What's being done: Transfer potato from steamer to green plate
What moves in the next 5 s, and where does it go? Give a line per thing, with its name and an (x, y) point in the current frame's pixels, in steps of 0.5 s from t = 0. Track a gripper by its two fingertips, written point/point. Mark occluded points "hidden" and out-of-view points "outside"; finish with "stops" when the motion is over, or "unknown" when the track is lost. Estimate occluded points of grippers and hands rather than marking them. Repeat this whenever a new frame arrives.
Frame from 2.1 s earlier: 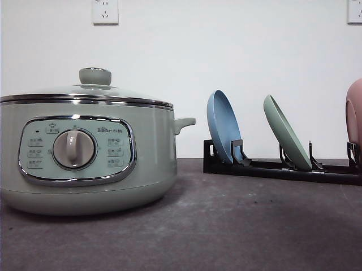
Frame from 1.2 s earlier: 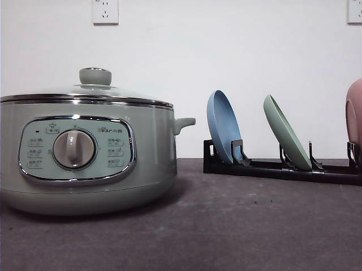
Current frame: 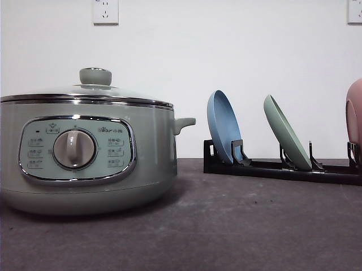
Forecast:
green plate: (287, 133) (287, 133) (287, 133) (287, 133) (287, 133) (287, 133) (288, 125) (290, 66) (296, 38) (293, 83) (279, 166)
robot's right gripper: outside outside (271, 11)/(294, 25) (255, 70)/(276, 80) (251, 102)/(265, 107) (260, 109)/(261, 109) (260, 101)/(261, 101) (264, 32)/(265, 32) outside (254, 73)/(254, 73) (238, 173)/(238, 173)

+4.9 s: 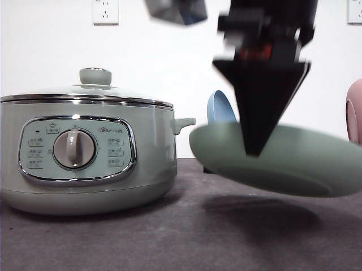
green plate: (280, 159) (274, 208) (275, 221) stops
robot's left gripper: outside outside outside outside outside (71, 18)/outside (95, 90)/(129, 79) (97, 98)/(131, 89) (106, 103)/(132, 97) (109, 104)/(122, 101) (115, 102)/(115, 102)
robot's right gripper: (243, 157)/(243, 156) (239, 241)/(245, 228) (230, 249)/(244, 224) (218, 128)/(236, 122) outside outside outside outside outside outside outside

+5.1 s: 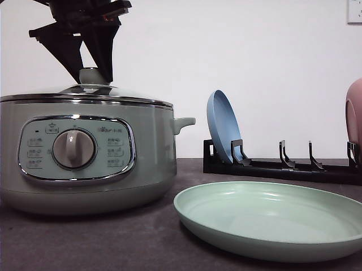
glass steamer lid: (87, 92) (85, 79) (61, 51) (27, 30) (14, 32) (11, 34) (11, 33) (11, 33) (11, 33) (12, 32) (16, 26)
robot's left gripper: (115, 102)/(115, 102) (113, 94)/(113, 94) (80, 40)/(80, 40) outside outside outside outside outside outside outside outside
robot's right gripper: outside outside outside outside outside (86, 17)/(119, 41) (72, 100)/(106, 113) (59, 135)/(97, 142) (65, 156)/(97, 159) (79, 154)/(91, 155) (105, 43)/(116, 47)

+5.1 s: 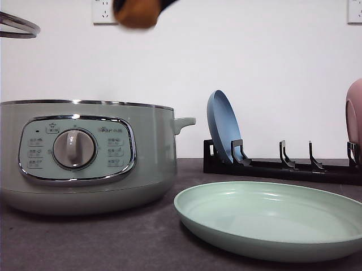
glass steamer lid: (17, 24) (31, 15) (44, 12) (50, 12) (54, 11) (70, 39) (82, 67) (86, 84) (87, 89) (87, 92) (88, 93)
orange-brown potato: (137, 11) hidden (266, 72) (275, 167) (271, 203) stops
robot's left gripper: outside outside outside outside outside (74, 23)/(74, 23) (109, 73)/(109, 73) (114, 93)/(114, 93) (114, 98)/(114, 98) (115, 103)/(121, 101) (109, 92)/(136, 84)
robot's right gripper: (118, 17)/(128, 22) outside (242, 70)/(253, 76) (254, 168)/(268, 173) (237, 197)/(282, 210) (239, 138)/(283, 155) (265, 41)/(306, 61) (272, 39)/(314, 58) (274, 40)/(316, 58) (274, 40)/(316, 58) (277, 44)/(319, 62)

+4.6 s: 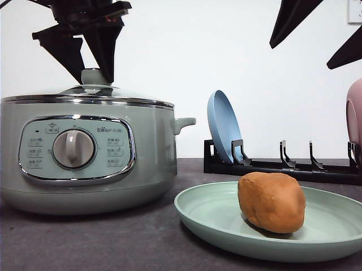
robot's left gripper: (109, 104)/(127, 100) (107, 75)/(134, 66) (83, 5)/outside outside outside outside outside outside outside outside outside
robot's right gripper: (274, 40)/(316, 59) (276, 44)/(318, 62) (254, 29)/(290, 63) (271, 46)/(271, 46) (268, 43)/(268, 43) stops

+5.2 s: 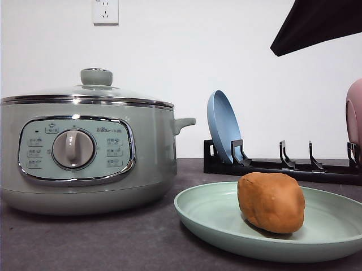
robot's right gripper: (268, 43)/(268, 43) (286, 41)/(286, 41) outside outside outside stops

